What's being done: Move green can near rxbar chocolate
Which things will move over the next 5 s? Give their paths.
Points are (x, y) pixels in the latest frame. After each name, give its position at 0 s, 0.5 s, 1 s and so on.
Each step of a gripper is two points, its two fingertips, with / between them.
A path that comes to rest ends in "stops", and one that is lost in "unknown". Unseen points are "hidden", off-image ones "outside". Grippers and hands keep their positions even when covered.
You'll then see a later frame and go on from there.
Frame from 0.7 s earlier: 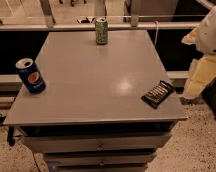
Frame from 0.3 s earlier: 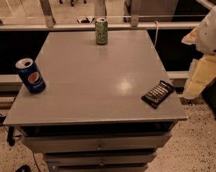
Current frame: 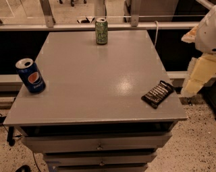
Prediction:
robot gripper with yellow fingers: (185, 94)/(182, 39) (171, 74)/(177, 27) (157, 54)/(170, 15) (141, 43)/(157, 11) (127, 41)/(144, 14) (115, 44)/(132, 20) (106, 44)/(123, 23) (99, 44)/(116, 25) (94, 40)/(110, 23) (91, 35)/(105, 21) (92, 31)/(99, 23)

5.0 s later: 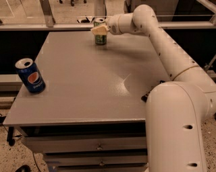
green soda can: (100, 32) (103, 33) (106, 34) (121, 42) (139, 53) (144, 60) (150, 68) (150, 70) (151, 69) (152, 67) (154, 66)
robot gripper with yellow fingers: (92, 31)/(99, 23) (95, 31)/(102, 23) (98, 32)/(105, 23) (113, 41)/(120, 30) (132, 53)/(138, 40) (137, 61)/(143, 47) (143, 70)/(148, 55) (143, 72)/(149, 56) (144, 72)/(150, 56) (145, 71)/(151, 54) (147, 79)/(155, 50)

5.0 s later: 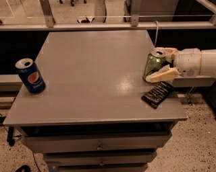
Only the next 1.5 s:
robot gripper with yellow fingers: (147, 79)/(155, 50) (154, 85)/(163, 49) (170, 84)/(180, 47) (185, 82)/(196, 45)

